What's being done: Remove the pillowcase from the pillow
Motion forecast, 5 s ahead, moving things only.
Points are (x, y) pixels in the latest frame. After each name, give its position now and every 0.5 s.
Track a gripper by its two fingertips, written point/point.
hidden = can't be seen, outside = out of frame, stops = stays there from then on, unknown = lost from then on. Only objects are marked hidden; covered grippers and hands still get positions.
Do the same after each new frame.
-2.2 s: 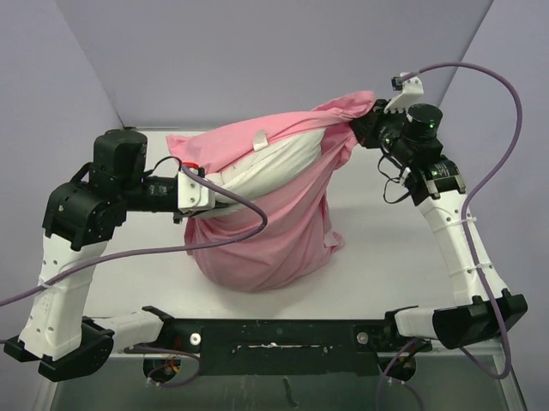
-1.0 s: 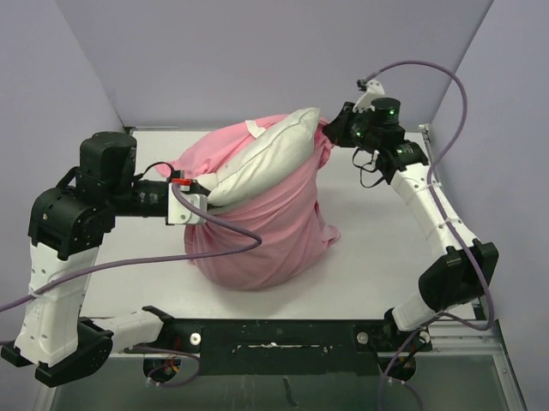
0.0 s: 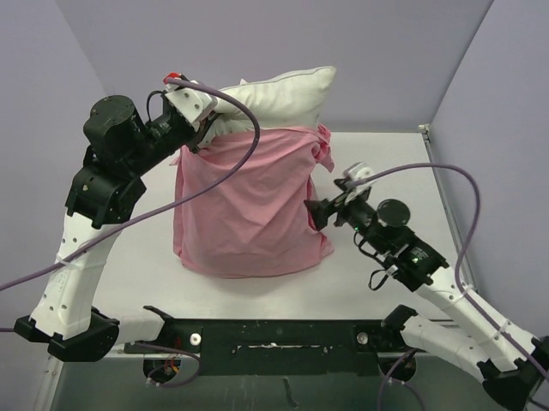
white pillow: (254, 173) (253, 174) (252, 175) (251, 166) (240, 150) (230, 140) (229, 136) (229, 134) (237, 138) (245, 141) (247, 136)
pink pillowcase: (250, 205) (248, 208) (246, 212) (247, 218) (234, 204) (224, 193) (227, 189) (229, 189) (235, 190) (240, 190) (246, 188)
robot's left gripper: (221, 107)/(221, 108) (224, 111)/(225, 112) (221, 112)/(222, 113) (221, 101)/(222, 101) (202, 64)/(203, 65) (204, 70)/(205, 71) (205, 77)/(206, 78) (211, 80)/(212, 81) (225, 86)/(226, 86) (223, 86)/(224, 87) (219, 84)/(220, 85)
robot's right gripper: (304, 201)/(330, 182) (239, 210)/(250, 184) (250, 210)/(250, 210) (264, 228)/(265, 228) (277, 239)/(290, 225) (226, 299)/(226, 274) (230, 250)/(242, 230) (284, 188)/(304, 179) (225, 277)/(239, 252) (194, 266)/(190, 242) (200, 259)/(192, 248)

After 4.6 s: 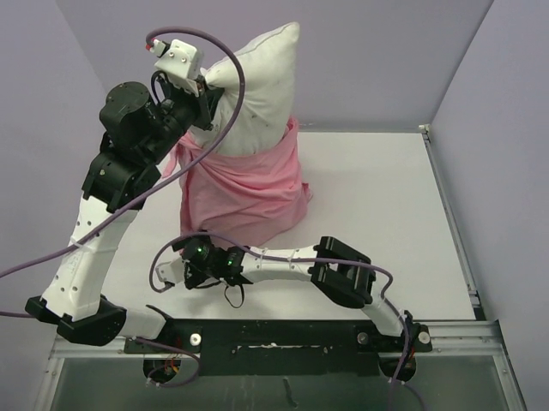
white pillow: (247, 141) (247, 135) (251, 122) (251, 108) (250, 106) (234, 122) (221, 143) (224, 148) (226, 152) (225, 146) (226, 130)
pink pillowcase: (242, 190) (248, 188) (258, 179) (266, 170) (271, 166) (262, 178) (249, 202) (250, 210) (251, 216) (257, 216) (282, 206)
robot's left gripper: (221, 86)/(222, 87) (220, 85)/(221, 85) (220, 59)/(221, 60) (211, 28)/(212, 29) outside outside (193, 56)/(194, 57) (196, 61)/(197, 61) (197, 63)/(198, 64) (195, 67)/(196, 68) (140, 36)/(141, 37)
robot's right gripper: (199, 261)/(192, 240) (198, 255)/(195, 252) (238, 254)/(238, 254) (257, 266)/(257, 266) (271, 273)/(271, 273) (282, 281)/(282, 281) (272, 286)/(291, 281) (319, 194)/(339, 197) (310, 209)/(330, 211) (311, 212)/(311, 212) (392, 218)/(392, 218)

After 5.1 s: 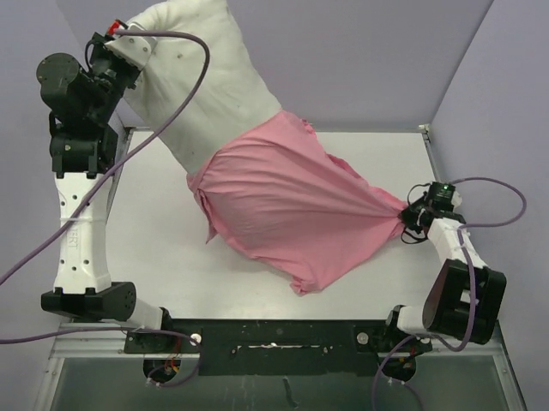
white pillow: (226, 127) (190, 107) (205, 154) (205, 160) (204, 159) (190, 143) (164, 131) (150, 131) (162, 136) (236, 190) (265, 216)
pink pillowcase: (287, 204) (284, 196) (269, 227) (267, 234) (267, 235) (280, 219) (303, 207) (326, 213) (354, 221) (379, 220) (391, 220)
robot's left gripper: (130, 31)/(131, 32) outside (126, 48)/(128, 48) (159, 72)/(160, 73) (154, 73)/(155, 74) (124, 44)/(126, 44) outside outside (160, 51)/(162, 52) (266, 153)/(278, 171) (238, 155)/(252, 179)
robot's right gripper: (398, 217)/(398, 217) (407, 215)/(407, 215) (373, 203)/(384, 209) (291, 226)/(312, 216) (232, 283)/(244, 264) (281, 260)/(281, 260) (359, 239)/(359, 239) (390, 248)/(390, 248) (415, 217)/(415, 217) (373, 213)/(386, 221) (373, 214)/(386, 223)

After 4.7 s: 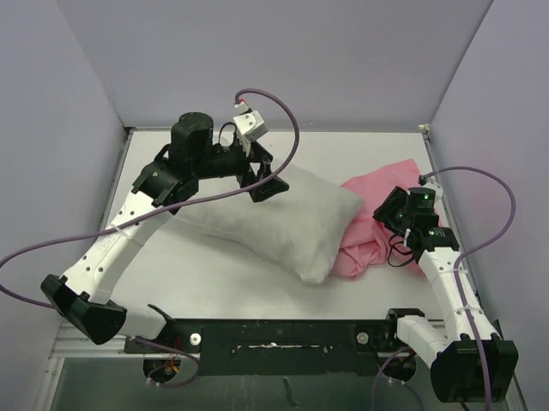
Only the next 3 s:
pink pillowcase: (391, 220) (391, 220) (391, 220) (391, 220) (389, 213) (387, 205) (387, 205)
robot's left gripper: (273, 160)/(288, 186) (212, 177)/(226, 197) (159, 198)/(184, 201) (161, 204)/(186, 205) (169, 194)/(195, 197) stops
robot's right gripper: (375, 212)/(388, 221) (366, 210)/(388, 225) (381, 209)/(410, 219) (389, 225)/(417, 236) (365, 214)/(392, 215) (363, 208)/(390, 208) (363, 209)/(390, 208)

